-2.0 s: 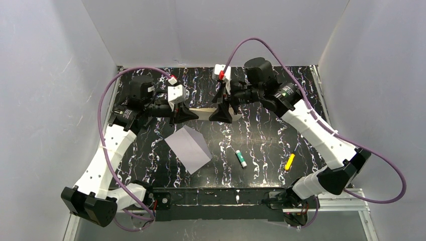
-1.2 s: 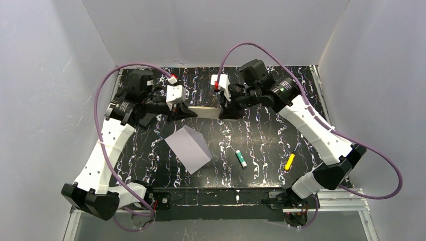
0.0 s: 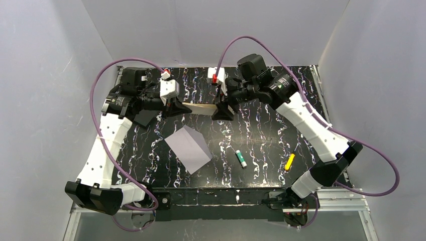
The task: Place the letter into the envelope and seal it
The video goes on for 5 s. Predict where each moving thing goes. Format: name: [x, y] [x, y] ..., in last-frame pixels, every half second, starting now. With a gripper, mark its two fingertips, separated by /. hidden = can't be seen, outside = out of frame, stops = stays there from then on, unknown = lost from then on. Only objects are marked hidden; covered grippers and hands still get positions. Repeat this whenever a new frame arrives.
cream folded letter: [208, 110] [209, 111] [207, 111] [205, 112] [203, 113] [198, 125] [206, 135] [211, 137] [214, 134] stops
pale lavender envelope: [189, 149] [189, 149] [189, 149] [189, 149] [189, 149] [189, 149] [195, 145] [200, 142] [201, 141] stops
robot's left gripper: [192, 110]/[193, 110] [192, 110]/[192, 111] [191, 110]/[191, 111] [184, 97]/[192, 116] [158, 109]/[175, 107] [166, 155]/[177, 146] [179, 149]/[186, 143] [182, 140]/[189, 136] [185, 137]/[190, 135] [185, 146]/[189, 144] [184, 145]/[188, 143]
robot's right gripper: [211, 118]/[212, 106] [202, 114]/[202, 112] [204, 112]/[204, 112] [205, 109]/[205, 109] [201, 112]/[201, 112] [197, 127]/[197, 127] [201, 133]/[201, 133] [212, 132]/[212, 132] stops

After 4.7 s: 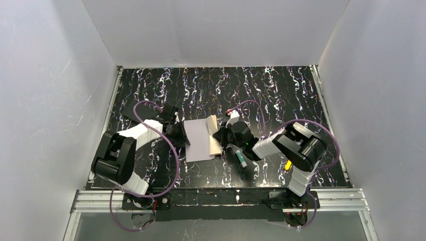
cream folded letter: [214, 135] [215, 131] [208, 118] [210, 121] [213, 124] [214, 126] [213, 126] [210, 128] [210, 132] [212, 139] [214, 138]
pale lavender envelope: [200, 139] [203, 138] [204, 138] [205, 139] [205, 139] [206, 140] [203, 141] [202, 143] [204, 145] [208, 146] [210, 145]
robot's left gripper: [185, 145]/[189, 143] [182, 140]/[187, 139] [189, 139]/[192, 137] [190, 141]/[193, 139] [191, 140]/[193, 139] [191, 140]/[193, 139] [180, 146]/[190, 141] [188, 158]/[192, 155] [192, 156]/[195, 154] [194, 154]/[196, 152] [195, 151]/[197, 149]
robot's right gripper: [214, 134]/[214, 134] [215, 129]/[215, 129] [207, 118]/[207, 118] [209, 119]/[209, 119] [211, 124]/[211, 124] [213, 125]/[213, 125] [212, 125]/[212, 125] [209, 127]/[209, 127] [208, 132]/[208, 132] [209, 139]/[209, 139] [208, 138]/[212, 138]

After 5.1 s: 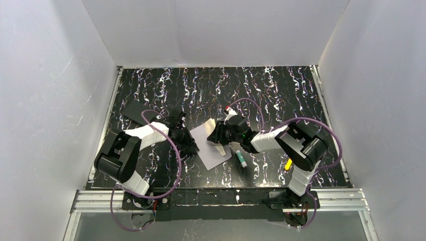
robot's left gripper: [195, 151]/[198, 149] [195, 151]/[199, 148] [196, 141]/[198, 139] [196, 137]/[196, 137] [200, 137]/[200, 137] stops
robot's right gripper: [208, 138]/[213, 138] [212, 135]/[217, 135] [215, 134]/[218, 135] [216, 134]/[219, 134] [216, 134]/[219, 135] [215, 132]/[223, 134] [222, 133]/[226, 134] [227, 137]/[227, 137] [226, 137]/[226, 137] [227, 139]/[227, 139] [224, 141]/[224, 141]

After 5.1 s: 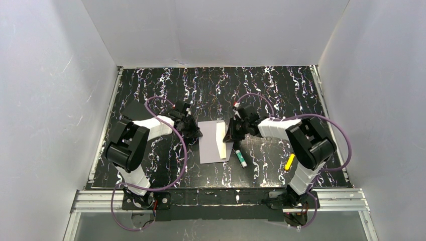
cream folded letter: [220, 140] [217, 140] [216, 139] [214, 139] [213, 139] stops
robot's left gripper: [201, 135]/[201, 134] [201, 134]/[201, 134] [194, 137]/[201, 133] [192, 144]/[199, 140] [198, 145]/[201, 143] [198, 145]/[201, 143] [194, 142]/[197, 141] [193, 133]/[198, 131] [196, 132]/[199, 130] stops
robot's right gripper: [224, 141]/[224, 141] [219, 139]/[219, 139] [218, 138]/[218, 138] [218, 138]/[218, 138] [216, 138]/[216, 138] [212, 136]/[218, 137] [220, 136]/[221, 136] [218, 134]/[223, 135] [214, 131]/[218, 132] stops

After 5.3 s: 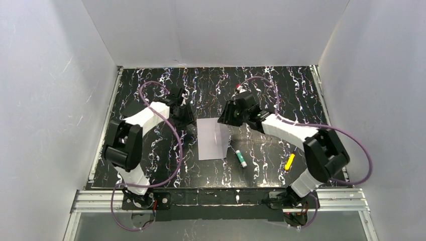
green and white glue stick: [241, 158] [241, 158] [241, 158] [241, 158] [230, 145] [216, 128] [213, 127] [211, 121] [206, 91] [203, 69] [202, 69]
small white glue cap: [244, 165] [244, 165] [244, 165] [243, 165] hidden hidden hidden hidden hidden [210, 69] hidden
robot's left gripper: [187, 128]/[195, 125] [158, 107]/[177, 101] [161, 107]/[180, 103] [167, 108]/[185, 104] [185, 110]/[199, 107] [207, 124]/[216, 121] [212, 128]/[215, 126] [210, 123]/[212, 122] [202, 86]/[204, 85] [201, 68]/[202, 67] [200, 68]/[200, 67]
robot's right gripper: [219, 120]/[225, 122] [243, 135]/[256, 134] [239, 160]/[249, 157] [240, 162]/[244, 160] [233, 148]/[236, 146] [215, 132]/[217, 129] [212, 131]/[214, 129] [208, 131]/[219, 119] [213, 84]/[219, 91] [211, 66]/[210, 73] [206, 68]/[205, 71]

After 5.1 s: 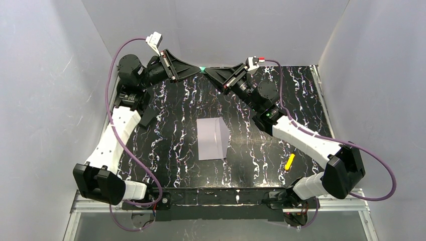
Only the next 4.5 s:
green and white glue stick: [202, 69] [196, 73] [192, 79] [193, 92] [194, 98] [197, 102] [202, 96] [203, 100] [203, 94] [201, 96]
small white glue cap: hidden [222, 71] [225, 71] hidden hidden [252, 130] stops
robot's left gripper: [199, 69]/[200, 68] [190, 72]/[190, 70] [191, 81]/[191, 79] [191, 92]/[191, 90] [192, 98]/[193, 97] [195, 102]/[197, 101] [201, 94]/[201, 93] [201, 99]/[201, 98] [201, 94]/[202, 93] [199, 92]/[201, 92]
robot's right gripper: [206, 69]/[206, 71] [223, 72]/[223, 72] [231, 90]/[234, 91] [250, 132]/[254, 132] [248, 133]/[258, 133] [241, 104]/[252, 106] [227, 91]/[232, 92] [222, 95]/[228, 97] [217, 94]/[220, 102] [216, 83]/[217, 94]

